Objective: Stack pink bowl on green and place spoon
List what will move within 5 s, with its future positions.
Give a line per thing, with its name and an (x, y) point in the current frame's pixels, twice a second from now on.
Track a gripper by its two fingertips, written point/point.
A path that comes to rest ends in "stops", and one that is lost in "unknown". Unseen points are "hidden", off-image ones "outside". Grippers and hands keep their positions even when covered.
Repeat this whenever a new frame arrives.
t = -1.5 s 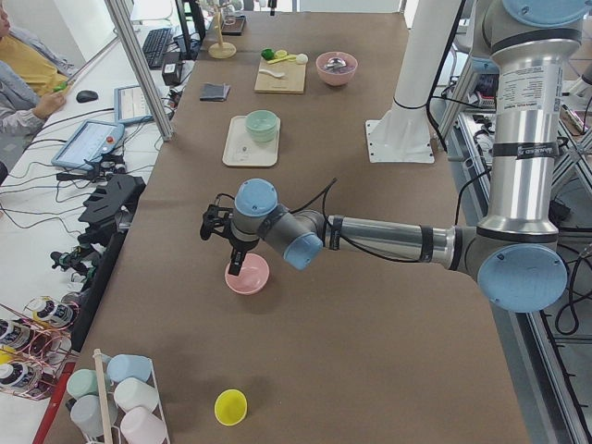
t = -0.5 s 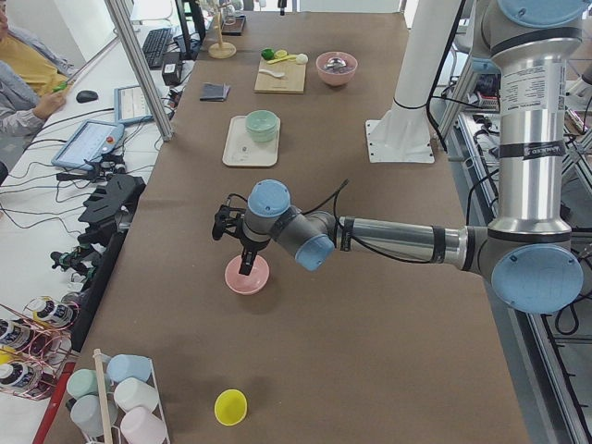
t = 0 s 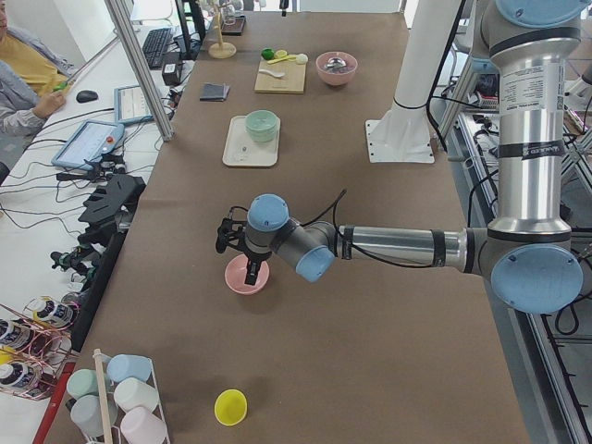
small pink bowl: (247, 274) (247, 274) (247, 274) (247, 274) (245, 275) (240, 250) (234, 222) (241, 170) (254, 109) (257, 110) (259, 110)
robot's left gripper: (250, 277)/(257, 249) (244, 273)/(251, 245) (249, 288)/(255, 259) (256, 302)/(260, 274) (252, 302)/(256, 278) (250, 298)/(252, 285) (236, 243)/(236, 242) (238, 152)/(238, 151) (257, 122)/(257, 121) (264, 121)/(264, 120) (263, 121)/(263, 120)
robot's right gripper: (284, 15)/(282, 8) (284, 16)/(282, 9) (284, 17)/(281, 10) (283, 24)/(281, 17) (284, 29)/(281, 22) (283, 31)/(281, 24) (278, 36)/(277, 29) (278, 48)/(278, 40) (276, 62)/(276, 53) (275, 65)/(276, 57) (272, 69)/(275, 61)

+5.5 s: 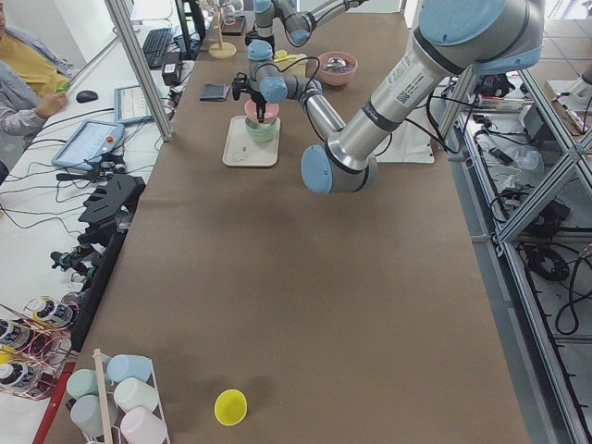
robot's left gripper: (262, 122)/(262, 121) (262, 122)/(262, 117) (260, 122)/(261, 105) (257, 123)/(258, 106) (255, 126)/(256, 108) (255, 126)/(256, 109) (257, 129)/(258, 111) (257, 131)/(258, 113) (253, 154)/(256, 135) (243, 180)/(249, 159) (241, 181)/(248, 160)
robot's right gripper: (270, 74)/(273, 66) (269, 77)/(272, 71) (267, 73)/(268, 72) (267, 72)/(267, 72) (265, 73)/(268, 69) (268, 76)/(270, 71) (270, 76)/(271, 74) (266, 72)/(267, 71) (261, 82)/(262, 80) (262, 105)/(264, 103) (258, 107)/(260, 105)

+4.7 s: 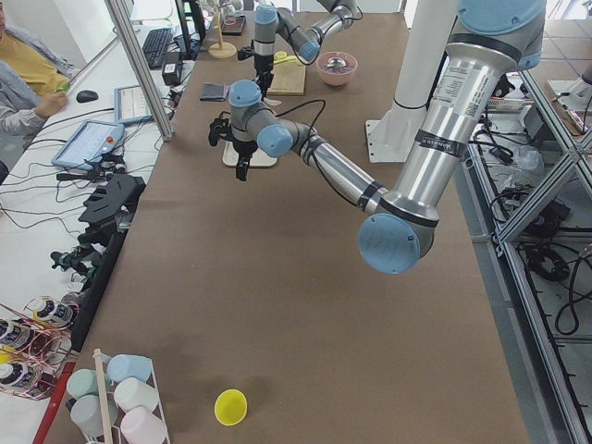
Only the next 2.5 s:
white spoon: (270, 102) hidden hidden hidden (253, 114) (253, 114)
robot's left gripper: (242, 182)/(248, 161) (241, 180)/(247, 159) (235, 181)/(241, 160) (215, 212)/(226, 190) (228, 269)/(242, 244) (243, 286)/(255, 259)
robot's right gripper: (261, 107)/(263, 105) (257, 107)/(259, 106) (243, 91)/(252, 86) (240, 38)/(248, 34) (263, 16)/(265, 10) (273, 6)/outside

